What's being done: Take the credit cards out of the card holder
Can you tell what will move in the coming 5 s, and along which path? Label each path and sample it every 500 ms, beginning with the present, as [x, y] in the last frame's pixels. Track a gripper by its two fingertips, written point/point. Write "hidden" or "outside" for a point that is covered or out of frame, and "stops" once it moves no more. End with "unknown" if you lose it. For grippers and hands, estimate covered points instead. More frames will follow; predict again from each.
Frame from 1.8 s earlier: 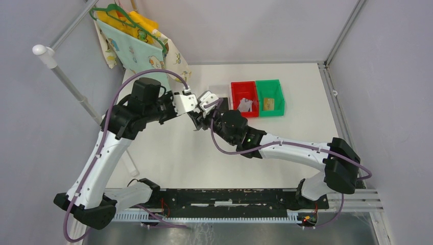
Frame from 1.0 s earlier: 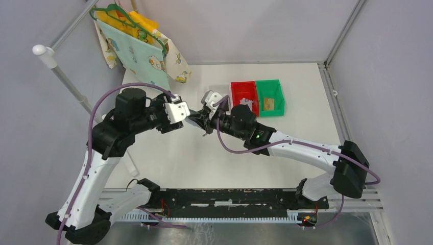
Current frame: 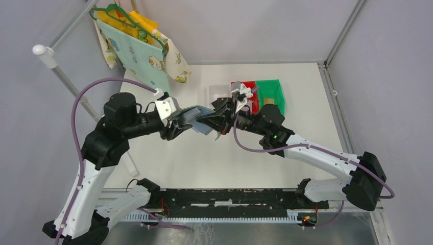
blue-green card holder: [200, 119] [205, 124] [209, 131] [208, 133] [206, 134] [210, 134] [214, 133] [212, 131] [211, 133] [205, 121] [197, 107]
gold credit card with black stripe: hidden hidden [199, 127] [197, 128] [195, 128] [200, 128] [206, 127] [203, 126] [201, 128] [195, 117] [189, 105]
robot's left gripper: [188, 112]/[193, 124] [194, 117]/[195, 123] [199, 130]/[200, 134] [196, 134]/[196, 138] [197, 127]/[199, 140] [200, 129]/[201, 141] [208, 128]/[208, 132] [206, 125]/[207, 129] [207, 127]/[207, 130] [203, 118]/[204, 121] [193, 101]/[195, 102]
robot's right gripper: [197, 118]/[197, 118] [202, 122]/[204, 112] [206, 128]/[203, 104] [201, 129]/[197, 113] [198, 124]/[197, 121] [210, 126]/[209, 122] [210, 123]/[209, 119] [208, 120]/[207, 116] [205, 123]/[204, 119] [218, 108]/[220, 93] [202, 118]/[202, 110]

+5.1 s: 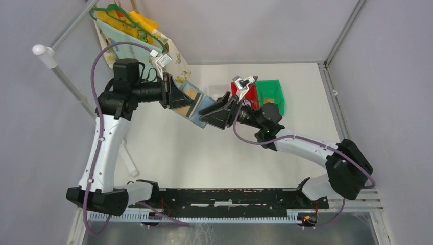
gold credit card with black stripe: [188, 102] [188, 104] [188, 102] [188, 102] [188, 103] [189, 103] [190, 104] [190, 104] [192, 106] [195, 108] [197, 109]
robot's right gripper: [200, 117]/[199, 112] [198, 114]/[196, 110] [196, 111]/[194, 110] [195, 110]/[194, 109] [197, 110]/[195, 109] [197, 107]/[196, 106] [197, 107]/[196, 106] [199, 107]/[198, 106] [198, 106]/[198, 106] [203, 108]/[203, 108] [206, 109]/[204, 108]

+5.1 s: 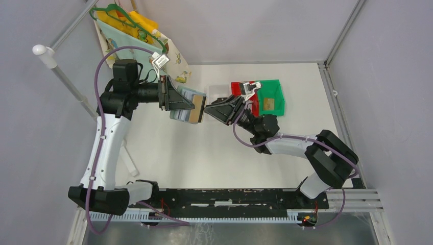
gold credit card with black stripe: [197, 109] [197, 108] [201, 110] [202, 110] [210, 108] [243, 95] [272, 93] [269, 97] [269, 100] [269, 103] hidden
robot's right gripper: [204, 108]/[202, 107] [202, 108]/[201, 108] [206, 111]/[206, 111] [206, 111]/[203, 110] [210, 109]/[210, 109] [250, 86]/[250, 86] [274, 92]/[274, 92] [270, 93]/[270, 93] [266, 99]/[266, 99] [263, 88]/[272, 87] [231, 92]/[242, 81]

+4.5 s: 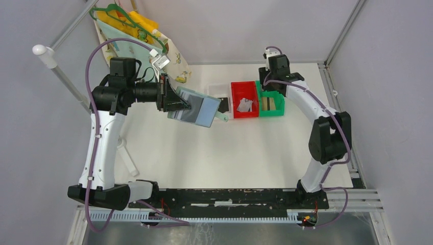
blue-green card holder: [194, 107] [195, 109] [196, 110] [197, 112] [197, 113] [198, 115] [199, 116] [200, 118] [200, 120] [200, 123] [198, 129]
robot's left gripper: [190, 104]/[191, 106] [190, 103]/[191, 105] [191, 106]/[191, 108] [190, 110]/[190, 113] [188, 110]/[189, 114] [187, 114]/[188, 119] [187, 112]/[188, 116] [189, 112]/[189, 115] [189, 112]/[190, 118] [189, 113]/[189, 115] [185, 102]/[191, 117]
robot's right gripper: [263, 87]/[273, 86] [230, 94]/[240, 82] [218, 112]/[219, 95] [205, 117]/[204, 110] [198, 113]/[199, 113] [204, 115]/[204, 115] [204, 117]/[204, 117] [205, 119]/[205, 119] [205, 119]/[205, 119] [205, 120]/[205, 119] [201, 115]/[201, 114]

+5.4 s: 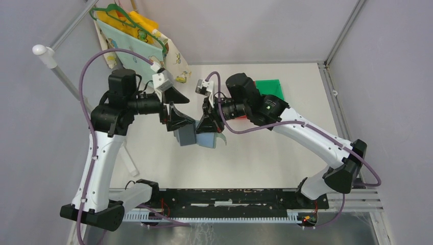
blue-green card holder: [197, 134] [198, 131] [198, 127] [199, 124] [200, 120] [200, 117] [201, 113] [202, 110] [202, 106] [203, 103] [204, 100]
robot's left gripper: [190, 102]/[195, 120] [193, 130]/[194, 138] [195, 124]/[196, 128] [203, 103]/[204, 106] [204, 103]/[204, 106] [202, 103]/[203, 116] [204, 107]/[204, 110] [203, 111]/[203, 111] [206, 88]/[206, 88] [204, 88]/[204, 88] [202, 91]/[202, 91]
robot's right gripper: [196, 130]/[196, 130] [198, 135]/[198, 134] [203, 134]/[205, 120] [217, 117]/[226, 96] [217, 105]/[219, 97] [206, 99]/[206, 99] [205, 115]/[205, 115] [203, 121]/[203, 110] [224, 133]/[226, 108] [223, 123]/[227, 99] [222, 122]/[222, 102]

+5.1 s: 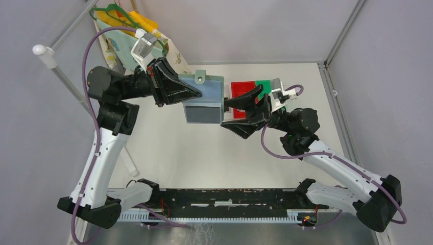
robot's right gripper: [222, 122]/[222, 102] [219, 122]/[218, 104] [218, 120]/[217, 103] [217, 122]/[213, 104] [215, 117]/[211, 98] [216, 123]/[212, 103] [218, 132]/[214, 115] [215, 126]/[213, 113] [215, 122]/[213, 110] [215, 113]/[214, 103] [216, 112]/[212, 103]

